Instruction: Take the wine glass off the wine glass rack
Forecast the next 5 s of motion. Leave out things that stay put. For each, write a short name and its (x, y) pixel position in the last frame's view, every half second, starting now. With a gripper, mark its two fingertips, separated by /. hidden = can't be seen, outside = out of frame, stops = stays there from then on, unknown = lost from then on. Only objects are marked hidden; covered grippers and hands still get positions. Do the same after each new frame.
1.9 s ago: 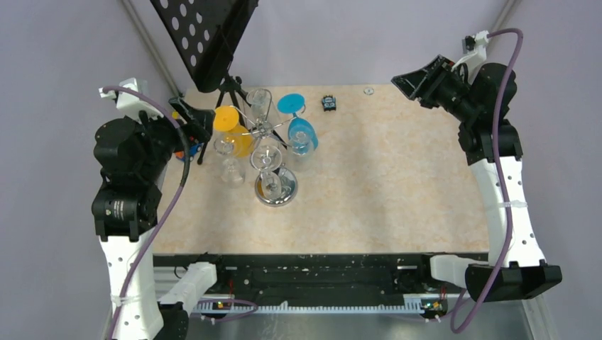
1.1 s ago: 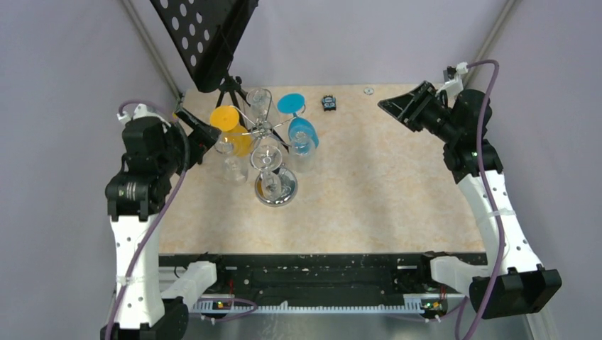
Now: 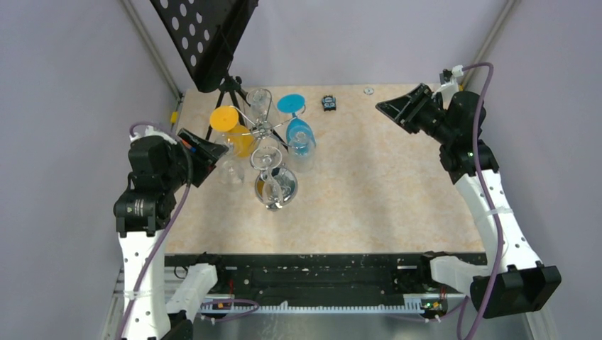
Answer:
clear wine glass: (229, 163) (229, 161) (224, 162) (219, 160) (222, 152) (233, 149) (234, 164) (236, 179) (257, 194) (268, 194) (275, 174)
robot's left gripper: (215, 161)/(226, 146) (220, 155)/(224, 147) (218, 148)/(218, 148) (216, 146)/(216, 146) (212, 133)/(212, 133) (227, 129)/(227, 129) (231, 143)/(231, 143) (224, 163)/(224, 163) (241, 179)/(241, 179) (247, 180)/(247, 180) (248, 150)/(248, 150)
robot's right gripper: (377, 105)/(383, 110) (375, 106)/(381, 111) (375, 107)/(381, 111) (375, 107)/(381, 111) (375, 106)/(381, 111) (374, 104)/(383, 112) (371, 105)/(382, 114) (357, 122)/(366, 124) (327, 165)/(328, 150) (294, 198)/(292, 176) (296, 176)/(302, 151)

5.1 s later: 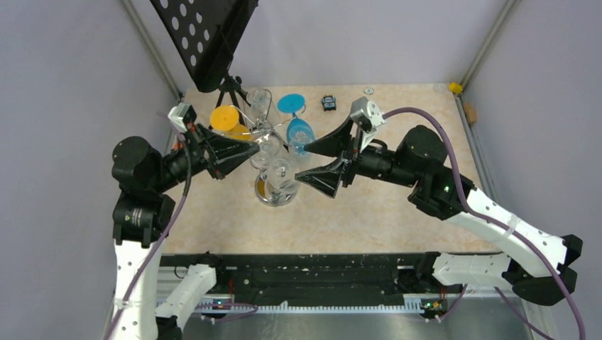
clear wine glass: (277, 167) (311, 153) (320, 158) (323, 163) (321, 163) (324, 164) (365, 127) (366, 123) (363, 118) (360, 111) (362, 105)
robot's left gripper: (259, 142)/(259, 142) (299, 134)/(299, 134) (309, 136)/(309, 136) (304, 142)/(304, 142) (304, 144)/(304, 144) (302, 147)/(297, 131) (325, 148)/(327, 137) (340, 133)/(341, 126) (344, 121)/(344, 120) (346, 107)/(346, 106) (362, 100)/(363, 100)
robot's right gripper: (296, 174)/(304, 149) (302, 168)/(310, 145) (313, 161)/(319, 146) (315, 159)/(326, 140) (304, 161)/(306, 157) (317, 139)/(317, 139) (390, 96)/(390, 97) (388, 100)/(387, 101) (385, 101)/(385, 102) (387, 102)/(384, 114) (420, 116)/(420, 126)

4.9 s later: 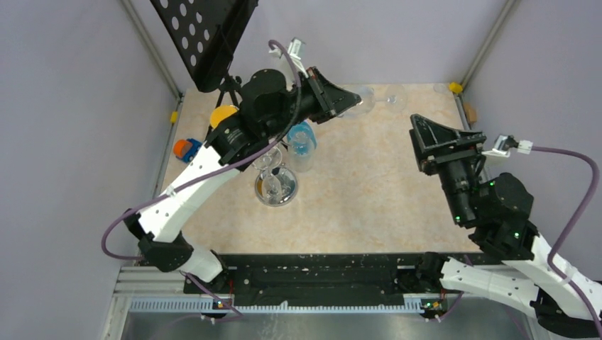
clear wine glass: (362, 101) (364, 136) (350, 148) (349, 151) (348, 152) (348, 152) (348, 152) (348, 152) hidden hidden hidden
robot's left gripper: (358, 98)/(359, 97) (369, 137)/(370, 137) (357, 151)/(359, 151) (359, 158)/(360, 158) (354, 154)/(365, 157) (351, 133)/(368, 137) (332, 112)/(356, 116) (250, 113)/(285, 114) (201, 129)/(235, 126) (201, 137)/(235, 135) (201, 139)/(234, 139)
robot's right gripper: (413, 115)/(411, 128) (444, 121)/(450, 130) (448, 129)/(455, 137) (443, 131)/(451, 139) (440, 132)/(448, 140) (438, 131)/(446, 140) (405, 132)/(419, 141) (318, 142)/(330, 150) (281, 150)/(290, 160) (272, 155)/(273, 156) (269, 153)/(269, 153)

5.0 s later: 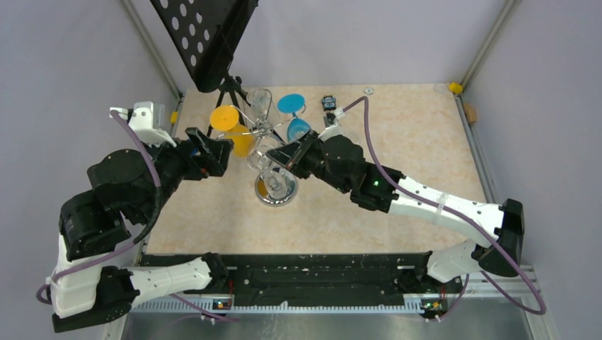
tall clear flute glass: (270, 173) (262, 171) (268, 166) (280, 164) (298, 169) (312, 180) (317, 181) (315, 175) (310, 144) (299, 121) (295, 115)
robot's left gripper: (201, 140)/(234, 139) (196, 138)/(230, 135) (197, 135)/(229, 131) (221, 135)/(252, 141) (279, 135)/(300, 165) (320, 152)/(329, 178) (334, 163)/(339, 178) (340, 173)/(341, 175) (324, 122)/(325, 122) (286, 80)/(287, 80) (274, 75)/(275, 75)
robot's right gripper: (269, 153)/(269, 153) (259, 151)/(259, 151) (263, 142)/(263, 142) (285, 133)/(285, 134) (319, 140)/(319, 140) (334, 150)/(334, 151) (340, 148)/(340, 148) (339, 147)/(338, 151) (359, 145)/(354, 159) (333, 140)/(328, 150) (337, 134)/(331, 136)

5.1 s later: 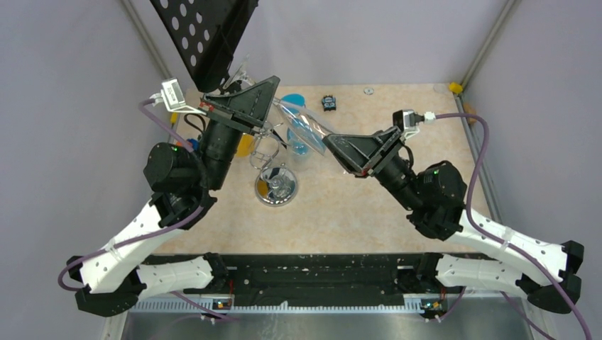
tall clear flute glass: (294, 115) (306, 111) (333, 100) (400, 82) (409, 101) (397, 123) (391, 137) (384, 151) stops
robot's left gripper: (276, 77)/(276, 76) (278, 80)/(282, 79) (285, 90)/(297, 92) (291, 105)/(316, 110) (280, 115)/(309, 121) (278, 118)/(308, 124) (277, 119)/(308, 126) (277, 118)/(308, 126) (281, 117)/(312, 124) (279, 116)/(310, 122) (276, 116)/(307, 122)
robot's right gripper: (330, 135)/(326, 137) (331, 133)/(331, 134) (352, 120)/(352, 120) (415, 94)/(415, 94) (412, 108)/(413, 108) (391, 135)/(391, 135) (382, 147)/(383, 147) (382, 148)/(382, 148) (376, 130)/(387, 129) (361, 112)/(372, 114) (323, 120)/(332, 128)

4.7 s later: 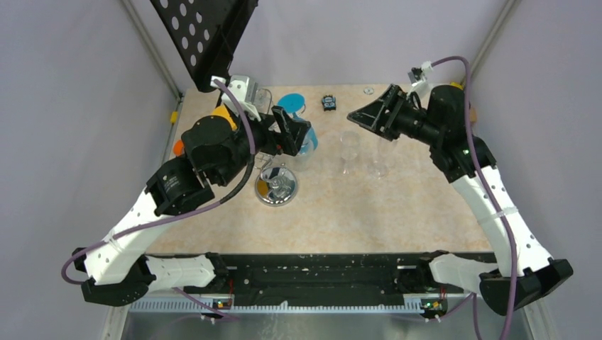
clear wine glass: (302, 152) (302, 152) (302, 152) (302, 150) (306, 150) (307, 150) (303, 152) (301, 148) (301, 142) (303, 135) (307, 133)
robot's left gripper: (278, 116)/(309, 122) (274, 118)/(305, 123) (272, 122)/(302, 126) (271, 125)/(300, 128) (267, 125)/(296, 129) (265, 126)/(294, 130) (265, 126)/(295, 130) (263, 125)/(293, 129) (262, 127)/(292, 130) (265, 128)/(294, 130) (272, 131)/(300, 133)
robot's right gripper: (349, 116)/(358, 123) (314, 121)/(323, 128) (306, 127)/(313, 132) (304, 130)/(306, 132) (307, 130)/(307, 130) (312, 131)/(312, 131) (304, 136)/(304, 136) (297, 133)/(297, 133) (296, 125)/(296, 125) (301, 119)/(301, 119) (315, 118)/(315, 118)

